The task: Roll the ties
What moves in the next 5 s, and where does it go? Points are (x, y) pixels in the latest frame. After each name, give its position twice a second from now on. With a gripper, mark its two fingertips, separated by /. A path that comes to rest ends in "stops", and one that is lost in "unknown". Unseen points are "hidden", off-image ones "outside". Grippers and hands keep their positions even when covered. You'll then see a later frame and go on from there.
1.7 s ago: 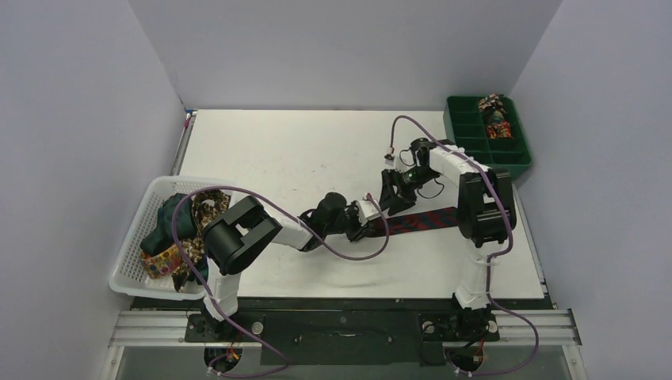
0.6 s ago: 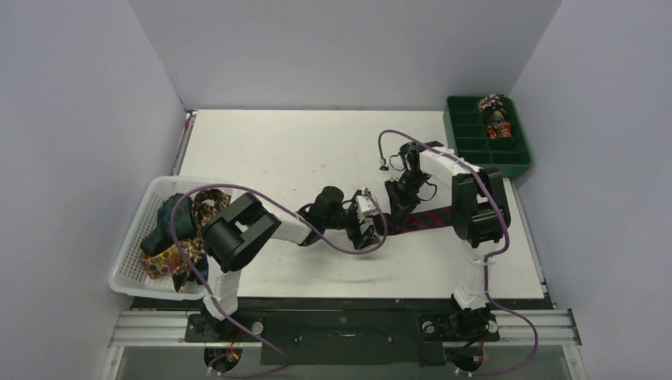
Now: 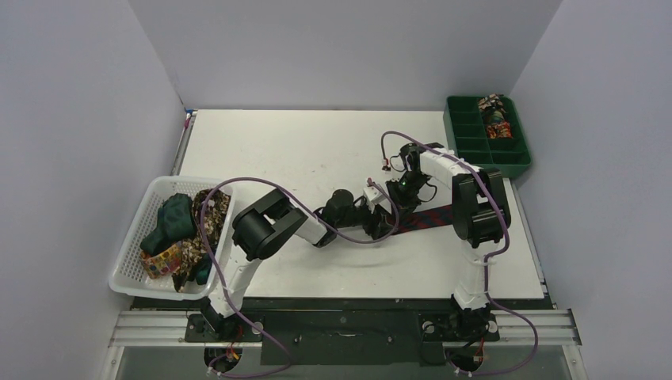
robot's left gripper: (390, 216)/(397, 228) (386, 223)/(389, 229) (385, 224)/(387, 231) (383, 223)/(386, 232) (381, 217)/(386, 236) (392, 213)/(399, 234) (397, 221)/(400, 228) (389, 224)/(391, 232) (389, 224)/(392, 232) (388, 222)/(392, 234) (393, 221)/(396, 235)
robot's right gripper: (392, 224)/(392, 224) (390, 223)/(395, 223) (378, 222)/(385, 224) (384, 224)/(384, 224) (400, 228)/(400, 228) (401, 228)/(401, 228) (395, 228)/(395, 228) (394, 218)/(402, 220) (386, 223)/(388, 224) (392, 225)/(393, 226) (401, 230)/(402, 230)

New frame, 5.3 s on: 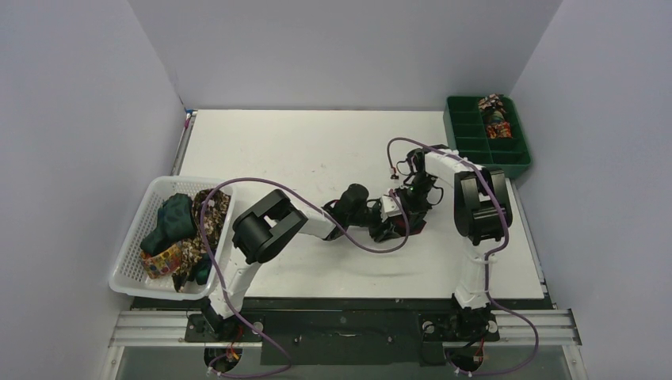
red and navy striped tie: (406, 225) (403, 226) (401, 226) (402, 225) (402, 224) (401, 224) (399, 223) (398, 222) (397, 222) (400, 217) (427, 188)
robot's left gripper: (399, 224)/(401, 235) (394, 229)/(396, 236) (393, 228)/(394, 235) (392, 225)/(395, 239) (393, 221)/(396, 234) (395, 224)/(397, 230) (395, 224)/(396, 230) (395, 224)/(396, 230) (390, 218)/(394, 238) (389, 223)/(391, 230) (371, 211)/(377, 235)
robot's right gripper: (406, 231)/(406, 231) (403, 228)/(405, 227) (393, 221)/(402, 224) (394, 228)/(395, 228) (396, 229)/(397, 229) (402, 218)/(414, 223) (401, 211)/(414, 217) (394, 222)/(401, 226) (397, 223)/(398, 223) (397, 224)/(398, 224) (434, 191)/(435, 191)

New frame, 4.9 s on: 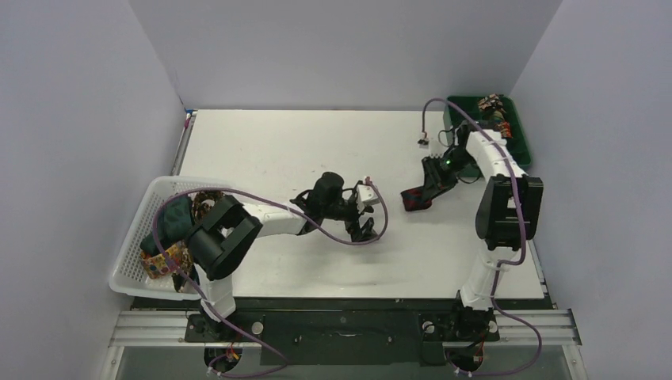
red and navy striped tie: (416, 198) (477, 147) (497, 138) (501, 144) (503, 152) (493, 147) (486, 154) (480, 160) stops
robot's left gripper: (374, 213)/(380, 238) (355, 218)/(362, 243) (350, 222)/(358, 246) (347, 224)/(356, 247) (348, 224)/(357, 246) (348, 224)/(357, 246) (346, 224)/(356, 246) stops
robot's right gripper: (424, 200)/(426, 200) (498, 140)/(500, 138) (509, 131)/(511, 129) (513, 145)/(515, 143) (508, 151)/(510, 150) (501, 135)/(502, 133) (490, 151)/(490, 149) (486, 154)/(485, 152) (483, 162)/(482, 160) (481, 167)/(480, 164) (484, 165)/(481, 155)

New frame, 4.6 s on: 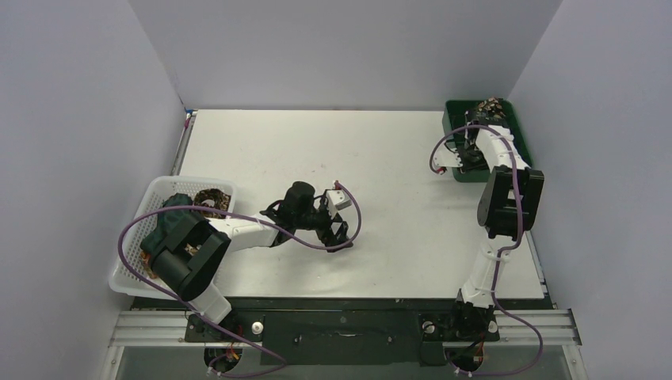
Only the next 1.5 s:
robot's left gripper: (343, 223)/(353, 244) (342, 218)/(352, 240) (329, 186)/(348, 204) (265, 161)/(292, 167)
robot's right gripper: (482, 168)/(480, 162) (487, 160)/(485, 148) (488, 138)/(496, 121) (460, 165)/(483, 157)

